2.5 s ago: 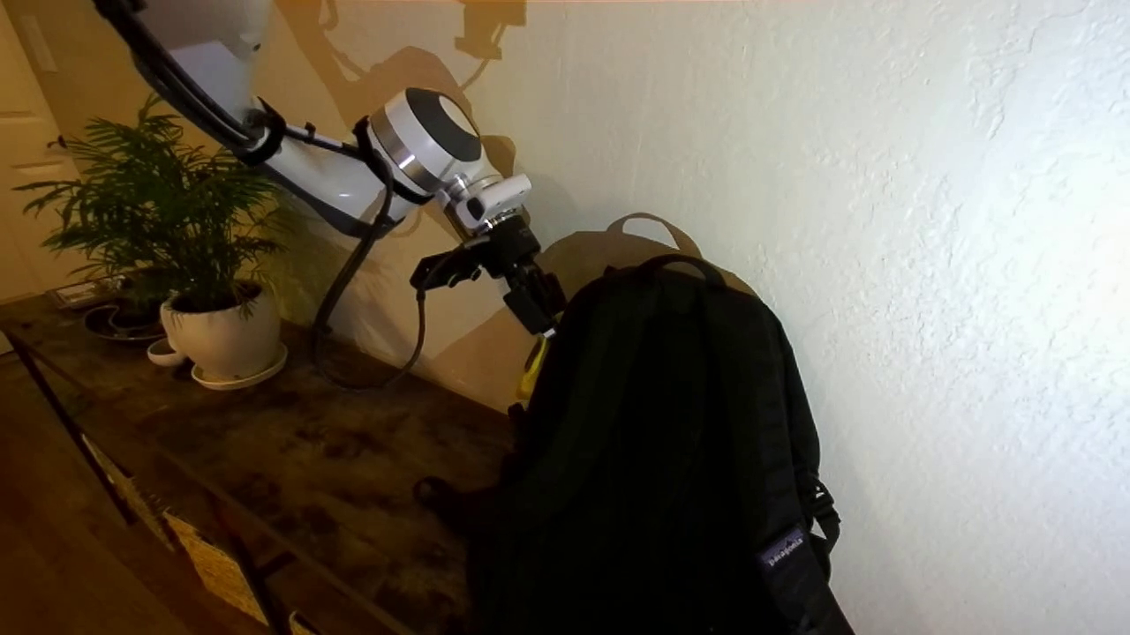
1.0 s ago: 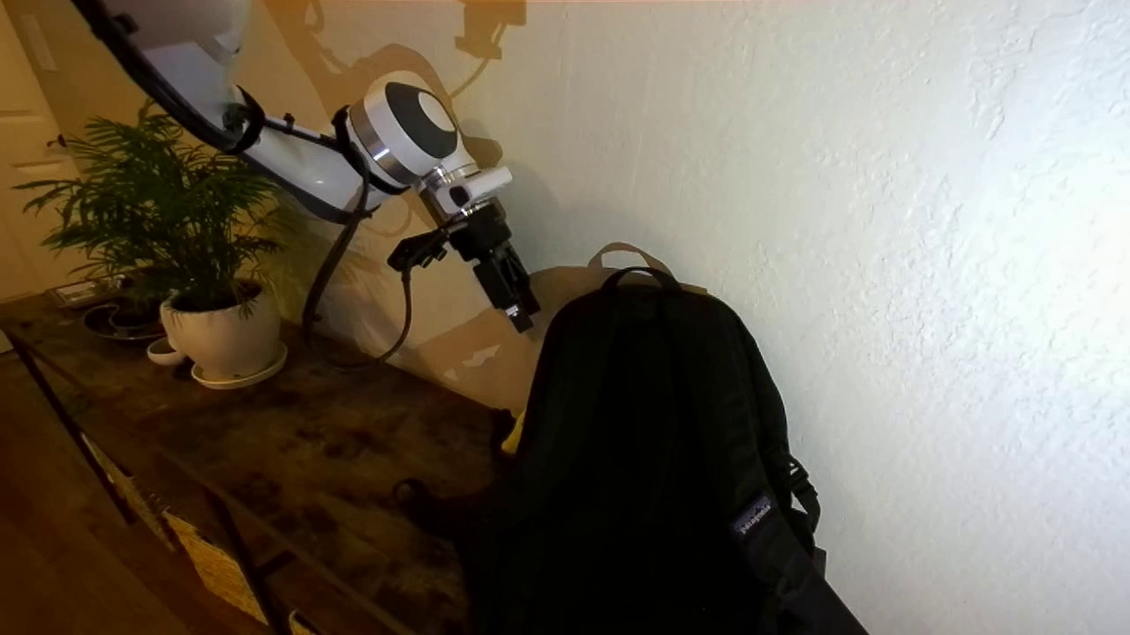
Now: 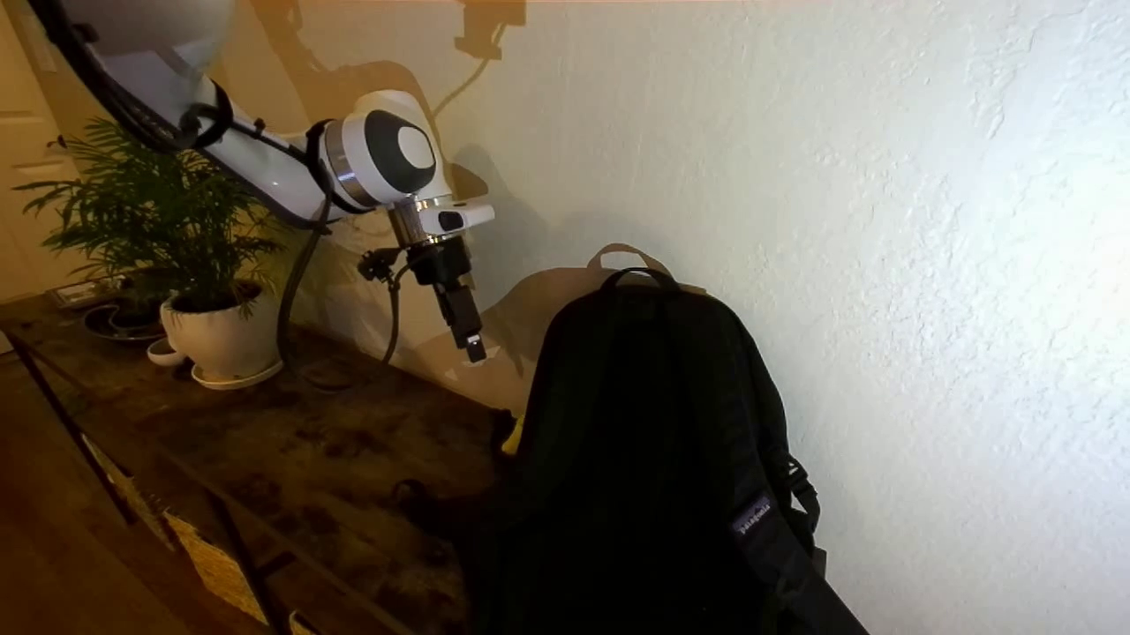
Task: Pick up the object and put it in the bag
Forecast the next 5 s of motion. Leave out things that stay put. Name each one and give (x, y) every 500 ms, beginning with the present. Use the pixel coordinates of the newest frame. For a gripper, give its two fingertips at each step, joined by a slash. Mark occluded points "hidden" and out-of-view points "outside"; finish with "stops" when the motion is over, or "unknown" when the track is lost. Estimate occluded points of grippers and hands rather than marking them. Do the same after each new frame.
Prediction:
yellow tool: (521, 436) (521, 436) (521, 436) (521, 436) (521, 436) (521, 436) (521, 436) (519, 436) (487, 433) hidden hidden
black backpack: (643, 483) (643, 483) (643, 483) (643, 483) (643, 483) (642, 483) (642, 483) (638, 483) (593, 481) (548, 466) (518, 452)
gripper: (480, 359)/(467, 347) (502, 351)/(480, 343) (543, 360)/(513, 356) (555, 379)/(523, 370) (561, 375)/(529, 370) (572, 368)/(538, 368) (569, 376)/(548, 377) (557, 380)/(551, 380) (524, 376)/(519, 375) (486, 351)/(481, 350) (481, 331)/(475, 328)

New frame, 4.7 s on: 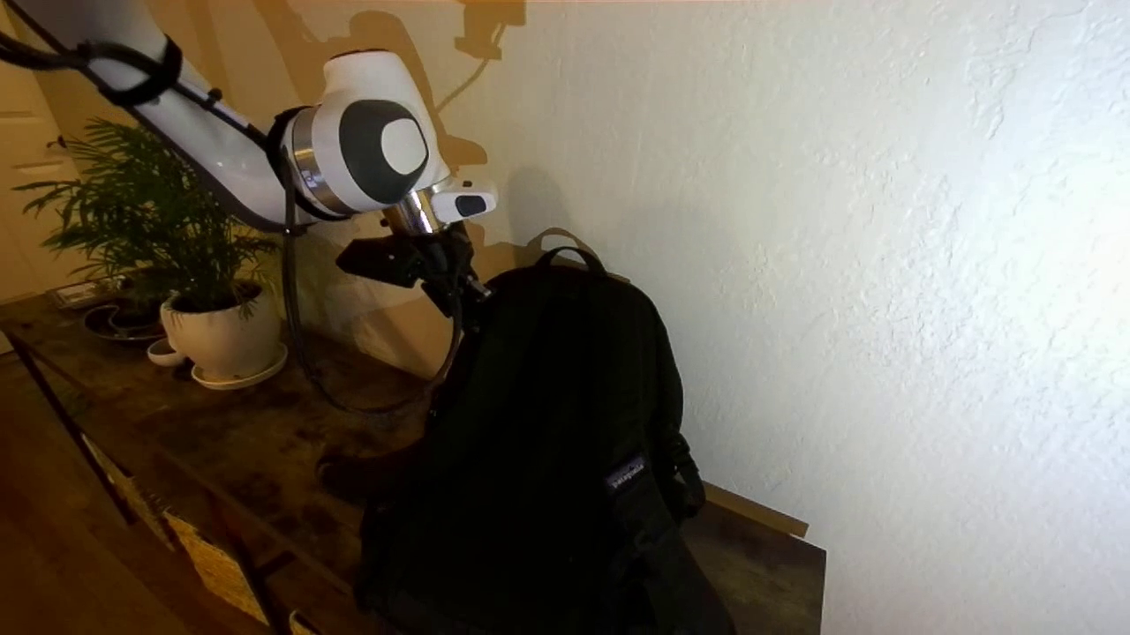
black backpack: (533, 460) (511, 447) (477, 420) (453, 389) (445, 381) (446, 395) (449, 443) stops
gripper: (483, 343)/(478, 341) (477, 323)/(471, 321) (444, 271)/(438, 269) (416, 231)/(409, 228) (423, 217)/(417, 214) (422, 246)/(416, 244) (428, 310)/(423, 307) (436, 319)/(429, 316) (410, 314)/(378, 297) (380, 289)/(329, 259) (369, 280)/(319, 256)

